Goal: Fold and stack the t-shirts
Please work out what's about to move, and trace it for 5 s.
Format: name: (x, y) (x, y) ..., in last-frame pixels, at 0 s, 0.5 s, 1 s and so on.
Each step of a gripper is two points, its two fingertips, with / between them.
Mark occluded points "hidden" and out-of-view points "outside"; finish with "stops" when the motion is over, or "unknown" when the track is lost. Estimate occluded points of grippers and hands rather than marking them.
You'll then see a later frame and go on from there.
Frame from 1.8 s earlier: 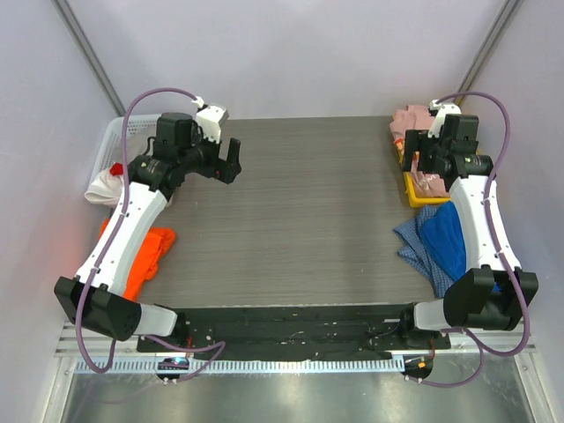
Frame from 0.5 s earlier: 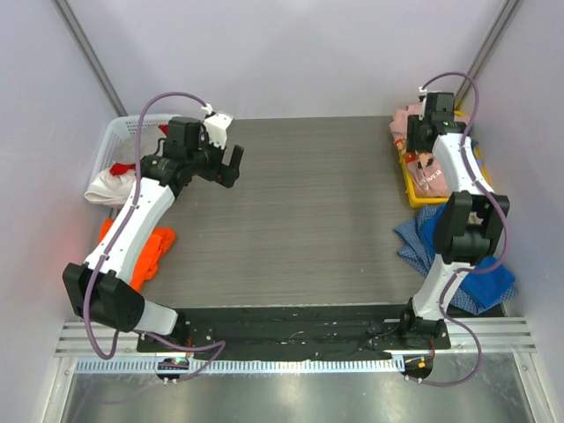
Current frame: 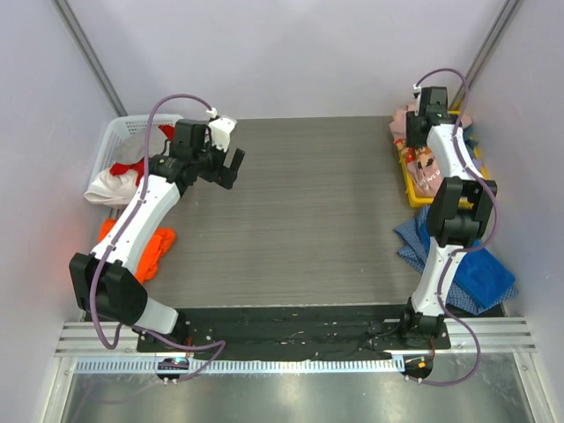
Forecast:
pink printed t-shirt: (426, 152) (426, 152) (426, 152) (426, 152) (426, 152) (426, 152) (426, 151) (421, 147) (401, 153) (348, 183) (305, 209)
robot's left gripper: (208, 162)/(236, 176) (209, 168)/(236, 182) (212, 175)/(238, 189) (212, 175)/(238, 189) (213, 177)/(239, 191) (214, 180)/(239, 194) (214, 181)/(239, 195) (211, 182)/(237, 195) (194, 170)/(223, 183) (185, 162)/(217, 172) (174, 160)/(207, 168)
robot's right gripper: (413, 145)/(427, 144) (445, 124)/(463, 126) (438, 146)/(452, 149) (436, 141)/(450, 144) (439, 131)/(453, 134) (436, 132)/(450, 135) (437, 139)/(437, 139) (420, 116)/(420, 116) (405, 105)/(405, 105) (319, 136)/(319, 136) (260, 182)/(260, 182)

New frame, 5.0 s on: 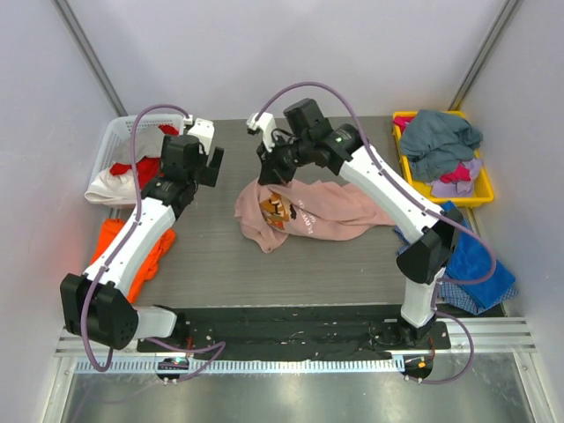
pink printed t-shirt: (305, 211) (307, 217) (308, 220) (308, 220) (308, 220) (309, 220) (309, 220) (309, 221) (309, 221) (309, 218) (309, 189)
robot's left gripper: (174, 160)/(207, 168) (181, 159)/(213, 168) (221, 166)/(246, 180) (252, 193)/(270, 209) (260, 208)/(261, 208) (247, 202)/(247, 202) (236, 208)/(236, 208) (233, 207)/(234, 208) (230, 207)/(231, 207) (226, 193)/(226, 193) (221, 142)/(222, 142)
robot's right gripper: (260, 182)/(260, 182) (285, 208)/(299, 188) (328, 175)/(347, 162) (328, 181)/(345, 169) (334, 186)/(350, 175) (312, 175)/(327, 166) (294, 180)/(308, 172) (282, 188)/(295, 180) (289, 185)/(289, 185) (309, 176)/(309, 176) (330, 134)/(330, 134)

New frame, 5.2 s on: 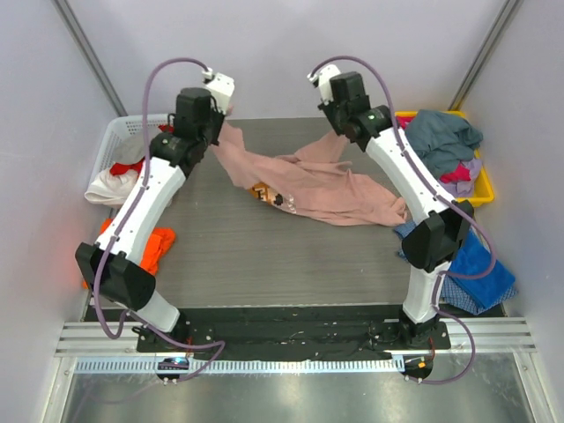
pink printed t-shirt: (309, 180) (303, 135) (299, 134) (299, 146) (307, 190) (300, 212) (294, 221) (294, 225) stops
robot's left gripper: (209, 123)/(209, 124) (175, 89)/(176, 89) (182, 75)/(183, 75) (133, 67)/(134, 67) (154, 103)/(155, 104) (201, 125)/(201, 125) (203, 131)/(214, 137) (205, 144)/(222, 155) (211, 135)/(225, 146) (211, 140)/(224, 151) (215, 147)/(226, 156)
robot's right gripper: (343, 118)/(343, 118) (420, 67)/(420, 67) (432, 56)/(432, 56) (497, 59)/(497, 59) (497, 72)/(497, 72) (408, 115)/(408, 115) (386, 131)/(391, 129) (378, 155)/(389, 150) (368, 171)/(385, 163) (358, 196)/(373, 187) (348, 212)/(362, 201)

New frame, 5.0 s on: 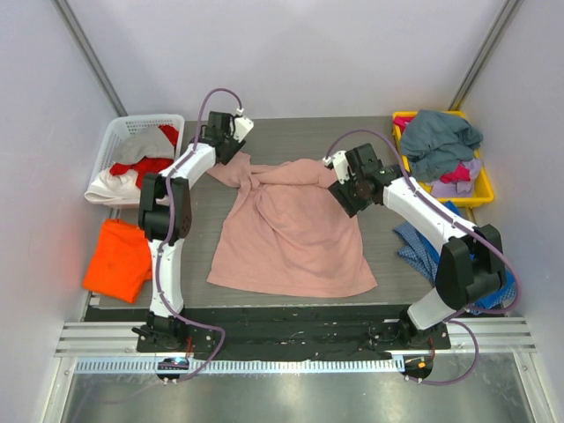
robot's left gripper: (215, 147)/(225, 156) (218, 151)/(228, 160) (220, 154)/(229, 161) (216, 155)/(222, 160) (219, 160)/(221, 162) (219, 160)/(219, 160) (217, 152)/(217, 152) (217, 152)/(217, 152) (209, 148)/(209, 148) (209, 149)/(210, 149) (209, 153)/(209, 153)
robot's right gripper: (348, 211)/(362, 200) (344, 218)/(357, 207) (343, 223)/(356, 211) (343, 224)/(356, 213) (344, 225)/(356, 214) (311, 242)/(320, 227) (257, 262)/(262, 244) (224, 273)/(228, 256) (207, 295)/(210, 278) (209, 292)/(210, 278) (208, 284)/(208, 284)

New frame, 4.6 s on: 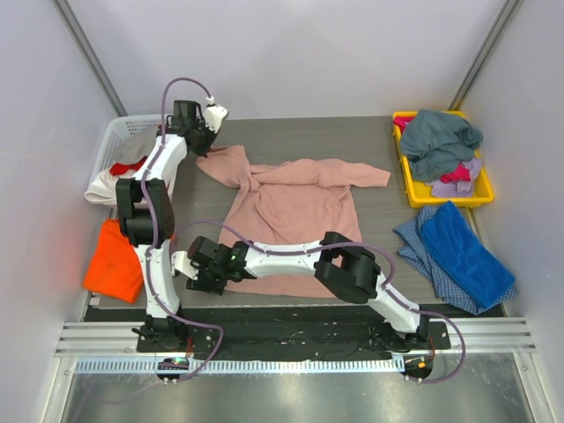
pink printed t-shirt: (293, 226) (297, 222) (301, 219) (313, 200) (325, 182) (326, 156) (319, 141) (307, 177) (298, 186) (294, 139) (291, 96)
robot's left gripper: (209, 149)/(209, 150) (209, 152)/(209, 152) (202, 133)/(202, 133) (196, 130)/(196, 130) (184, 99)/(185, 99) (182, 64)/(182, 64) (164, 48)/(165, 48) (136, 122)/(137, 122) (91, 37)/(91, 37) (143, 52)/(144, 52) (65, 48)/(66, 48)
robot's right gripper: (208, 290)/(209, 279) (209, 283)/(209, 283) (264, 231)/(264, 231) (331, 171)/(331, 171) (403, 138)/(403, 138) (420, 93)/(420, 93) (447, 79)/(447, 79) (471, 121)/(471, 121) (475, 84)/(475, 84) (446, 56)/(446, 56) (516, 59)/(516, 59)

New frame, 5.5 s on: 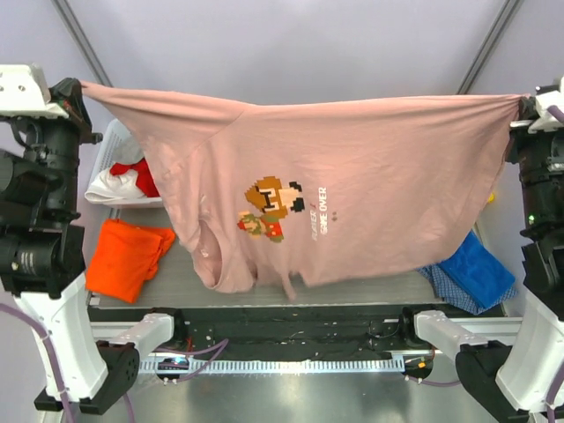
pink printed t-shirt: (312, 182) (338, 195) (354, 213) (355, 217) (356, 222) (356, 225) (356, 225) (356, 225) (353, 225) (321, 237) (308, 239)
robot's left gripper: (76, 75)/(77, 75) (126, 38)/(127, 38) (183, 78)/(183, 78) (263, 158)/(263, 158) (294, 172)/(294, 172) (305, 189)/(313, 197) (309, 187)/(322, 202) (314, 193)/(323, 204) (302, 210)/(302, 210) (253, 232)/(253, 232) (237, 222)/(239, 225)
robot's right gripper: (526, 94)/(526, 94) (463, 60)/(463, 60) (460, 78)/(460, 78) (460, 131)/(460, 131) (449, 192)/(449, 192) (442, 195)/(442, 195) (439, 197)/(439, 197) (437, 198)/(437, 198) (436, 204)/(436, 204) (433, 205)/(433, 205) (431, 205)/(431, 205)

